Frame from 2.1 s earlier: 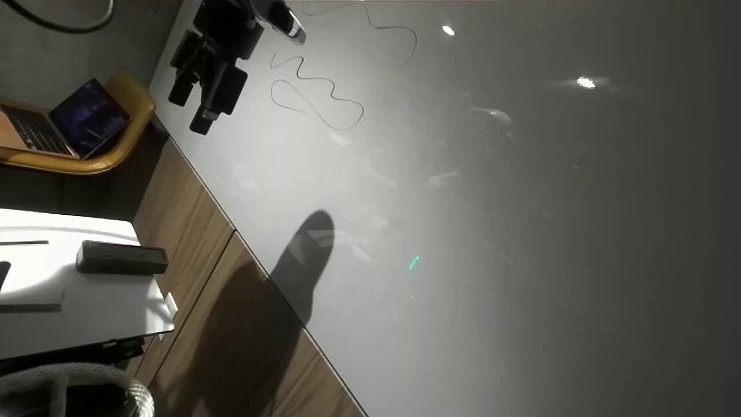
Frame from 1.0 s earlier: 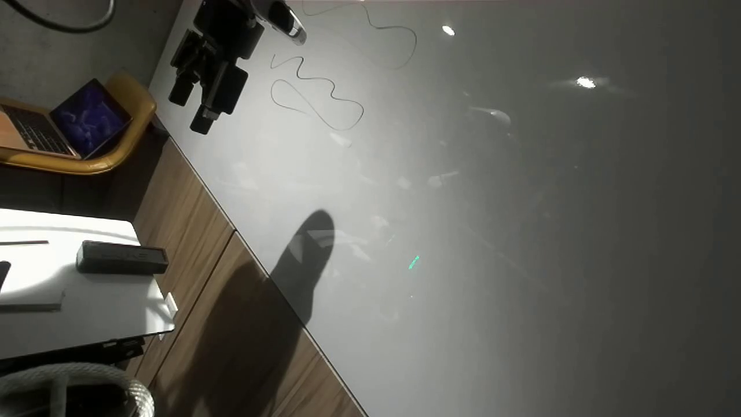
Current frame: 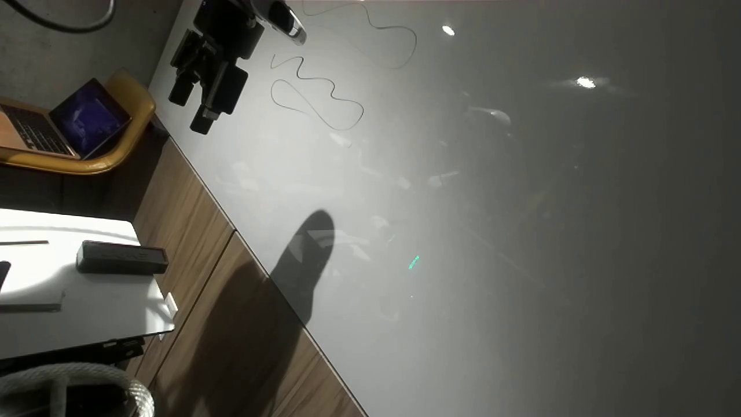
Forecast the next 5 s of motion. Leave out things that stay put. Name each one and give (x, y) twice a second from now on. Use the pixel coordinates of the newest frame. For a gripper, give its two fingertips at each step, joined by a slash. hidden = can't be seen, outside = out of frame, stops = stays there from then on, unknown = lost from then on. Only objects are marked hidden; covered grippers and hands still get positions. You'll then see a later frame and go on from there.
gripper: (198, 131)/(177, 106) (198, 131)/(177, 106) (198, 131)/(177, 106) (198, 131)/(177, 106) (198, 131)/(177, 106) (198, 131)/(177, 106) (198, 131)/(177, 106) (198, 131)/(177, 106) (198, 131)/(177, 106) (190, 137)/(167, 113) (176, 164)/(165, 144)

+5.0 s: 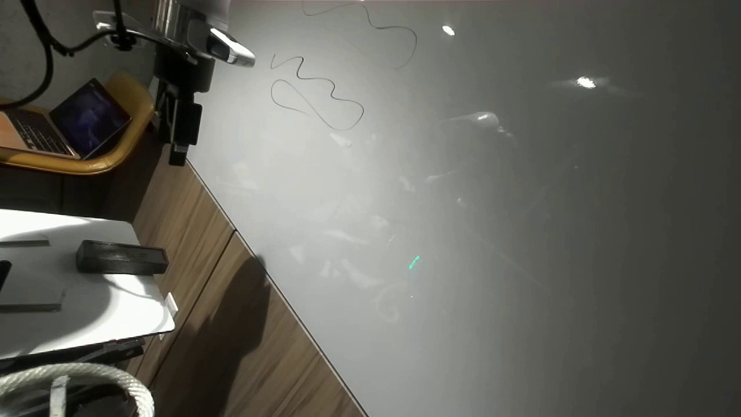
black whiteboard eraser: (122, 258) (122, 258) (122, 258) (122, 258) (122, 258) (122, 258) (122, 258) (122, 258) (122, 258) (130, 251) (147, 237)
gripper: (176, 164)/(165, 144) (162, 199)/(157, 177) (140, 219)/(138, 196) (131, 232)/(128, 208) (121, 256)/(118, 230) (116, 274)/(112, 246) (113, 270)/(108, 243) (116, 264)/(109, 239) (116, 266)/(110, 243) (117, 263)/(113, 249) (141, 245)/(135, 232)

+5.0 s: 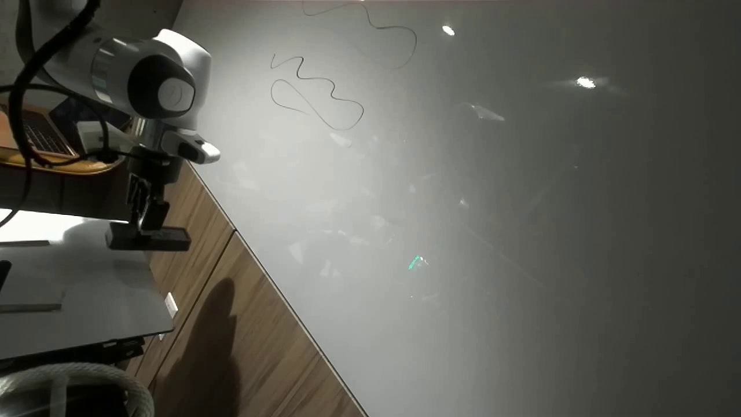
black whiteboard eraser: (147, 237) (184, 156) (242, 73) (290, 12) (305, 6) (289, 14) (291, 21) (310, 27) (362, 30) (438, 41) (457, 57)
gripper: (141, 245)/(135, 232) (181, 163)/(170, 155) (243, 77)/(230, 71) (291, 16)/(276, 13) (317, 3)/(302, 3) (291, 18)/(276, 20) (293, 22)/(279, 25) (319, 29)/(304, 33) (370, 28)/(354, 35) (452, 39)/(431, 48) (467, 61)/(445, 67)

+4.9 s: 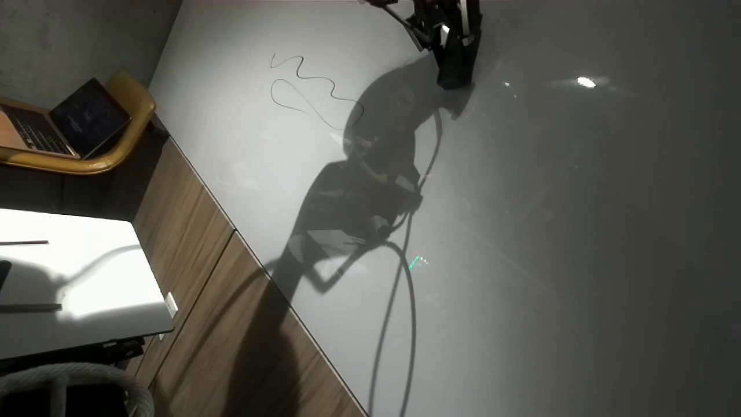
black whiteboard eraser: (460, 58) (435, 54) (369, 44) (331, 39) (297, 46) (283, 58) (291, 74) (319, 99) (373, 123) (375, 134) (357, 138)
gripper: (469, 60)/(446, 67) (442, 57)/(422, 62) (376, 49)/(360, 51) (338, 43)/(323, 43) (296, 54)/(282, 51) (286, 65)/(272, 62) (295, 81)/(281, 79) (323, 107)/(309, 105) (374, 132)/(358, 131) (404, 145)/(386, 143) (352, 153)/(337, 149)

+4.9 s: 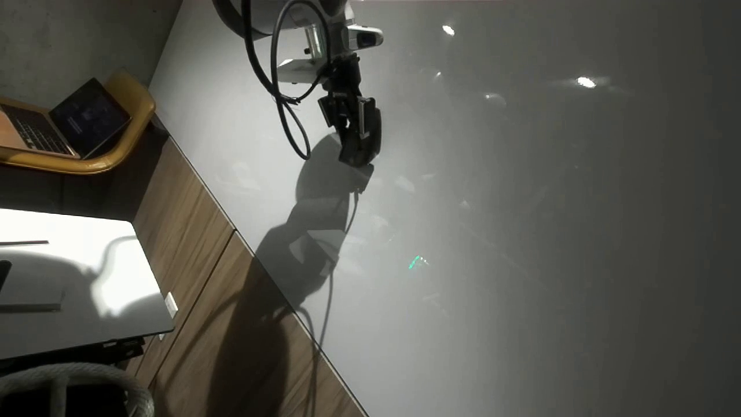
black whiteboard eraser: (361, 139) (347, 135) (344, 124) (324, 114) (293, 105) (260, 97) (265, 80) (273, 63) (296, 70) (310, 80) (278, 86)
gripper: (364, 148)/(348, 145) (345, 148)/(330, 144) (348, 133)/(333, 129) (332, 124)/(318, 122) (291, 111)/(277, 109) (264, 105)/(250, 103) (266, 92)/(252, 91) (279, 68)/(265, 68) (303, 69)/(288, 71) (319, 85)/(303, 87) (289, 91)/(274, 93)

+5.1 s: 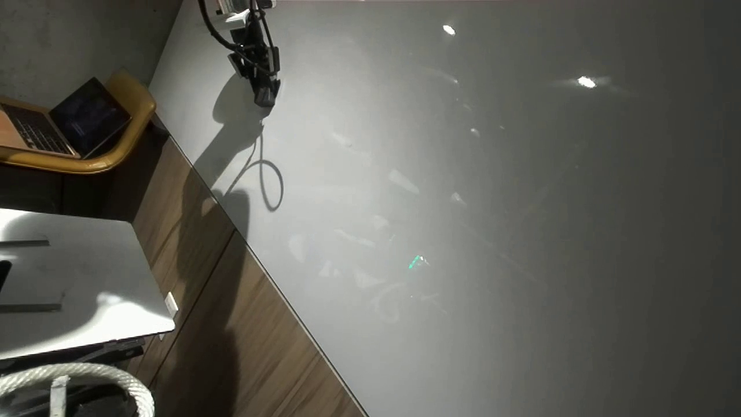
black whiteboard eraser: (266, 87) (248, 85) (252, 81) (277, 77) (306, 88) (288, 127) (227, 129) (179, 144) (165, 167) (167, 191) (156, 211)
gripper: (275, 90)/(260, 92) (254, 90)/(239, 91) (260, 86)/(246, 87) (286, 80)/(271, 82) (315, 92)/(300, 94) (297, 136)/(281, 136) (229, 140)/(213, 138) (173, 154)/(158, 148) (161, 180)/(149, 171) (162, 207)/(153, 195) (151, 227)/(142, 213)

